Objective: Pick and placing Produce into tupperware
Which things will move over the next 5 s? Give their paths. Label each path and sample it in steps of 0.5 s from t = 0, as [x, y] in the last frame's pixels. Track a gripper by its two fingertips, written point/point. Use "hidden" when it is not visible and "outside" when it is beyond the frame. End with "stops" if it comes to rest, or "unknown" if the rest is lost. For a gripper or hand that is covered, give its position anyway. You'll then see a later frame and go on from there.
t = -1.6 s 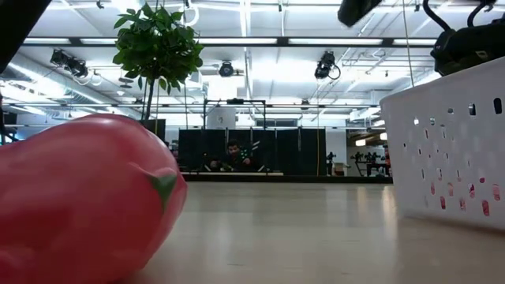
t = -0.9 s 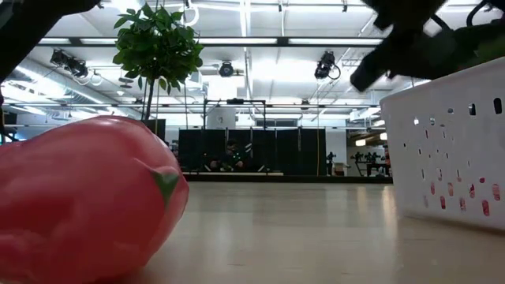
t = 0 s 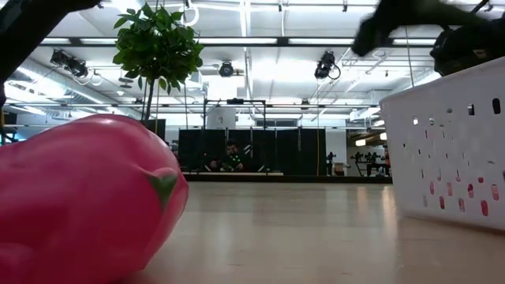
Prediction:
robot's left gripper: outside [332, 36]/outside [193, 79]/[190, 56] outside outside outside outside outside outside outside outside
robot's right gripper: [474, 140]/[474, 140] [448, 111]/[451, 119] [362, 19]/[364, 48] [369, 38]/[372, 62] [371, 40]/[374, 64] [371, 40]/[374, 64] [371, 42]/[375, 66] [372, 43]/[376, 67] [372, 43]/[376, 67] [372, 43]/[376, 67] [368, 45]/[372, 68]

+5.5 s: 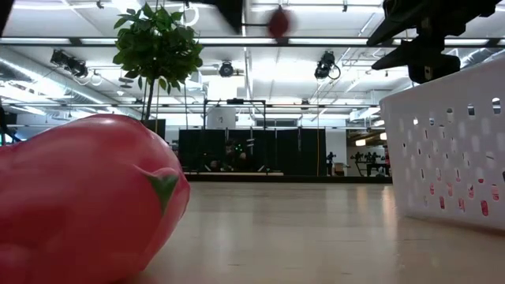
robot's left gripper: [239, 34]/[240, 33] outside outside [502, 90]/outside [475, 28]/outside [250, 57]/[261, 21] [128, 117]/[118, 107] [105, 97]/[104, 88] [138, 131]/[153, 107] [120, 192]/[136, 180] [123, 194]/[147, 178]
robot's right gripper: [368, 45]/[372, 68] [431, 97]/[437, 115] [444, 115]/[452, 129] [444, 115]/[452, 129] [444, 115]/[452, 129] [437, 108]/[444, 123] [434, 108]/[441, 123] [430, 108]/[436, 123] [426, 108]/[433, 122] [410, 103]/[418, 117] [410, 103]/[417, 117]

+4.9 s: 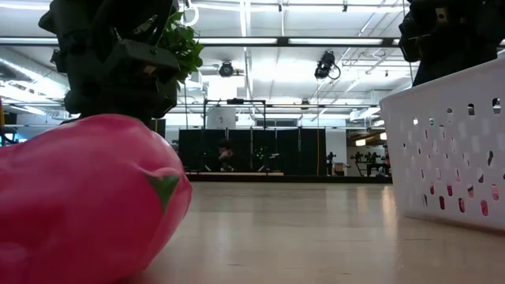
robot's left gripper: [122, 194]/[147, 178] [130, 192]/[153, 176] [132, 191]/[158, 175] [129, 206]/[158, 190] [134, 204]/[146, 198] [284, 60]/[286, 55] outside [461, 9]/[469, 1] outside [499, 69]/outside outside
robot's right gripper: [410, 103]/[417, 117] [410, 103]/[417, 117] [410, 103]/[417, 117] [410, 103]/[417, 117] [410, 103]/[417, 117] [404, 102]/[412, 116] [403, 102]/[412, 116] [403, 102]/[411, 115] [404, 102]/[412, 116] [404, 102]/[412, 116] [393, 87]/[398, 103]

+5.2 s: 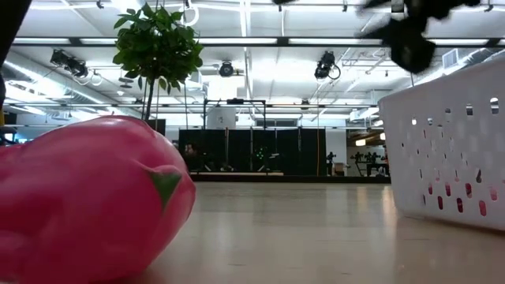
pink toy dragon fruit: [77, 201] [76, 201] [76, 201] [77, 201] [75, 201] [103, 200] [128, 194] [151, 187] [174, 179] [187, 179] [201, 180]
robot's right gripper: [362, 28]/[363, 52] outside outside outside/[156, 3] [136, 4]/[61, 14] [116, 133]/[47, 105] [109, 153]/[71, 132] [106, 153]/[102, 148] [133, 168]/[156, 168] [147, 169]/[178, 177] [145, 139]/[185, 162]

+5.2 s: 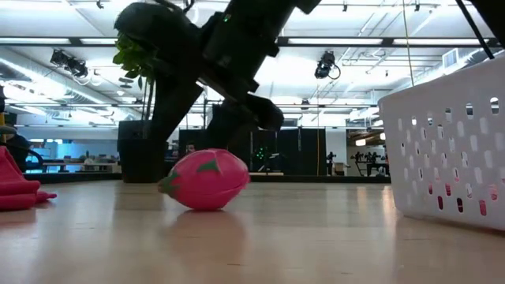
pink toy dragon fruit: [206, 180] [210, 180] [214, 179] [213, 180] [216, 181] [226, 181] [255, 142] hidden hidden hidden hidden
robot's right gripper: [156, 146]/[197, 161] [164, 157]/[196, 172] [177, 160]/[195, 173] [208, 88]/[204, 112] [210, 161]/[207, 164] [221, 212]/[222, 204] [231, 189]/[238, 189] outside/[315, 35] outside outside outside

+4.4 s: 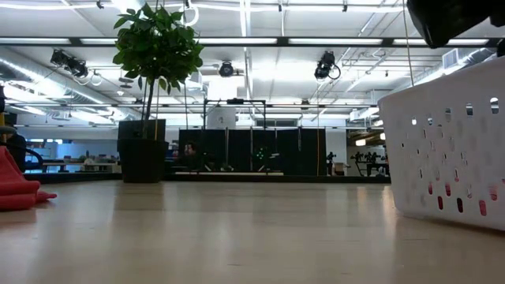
robot's left gripper: outside outside outside outside outside outside outside outside outside outside [131, 39]/[130, 28]
robot's right gripper: outside outside outside outside outside outside outside outside outside outside/[405, 15] [423, 8]/[400, 47]

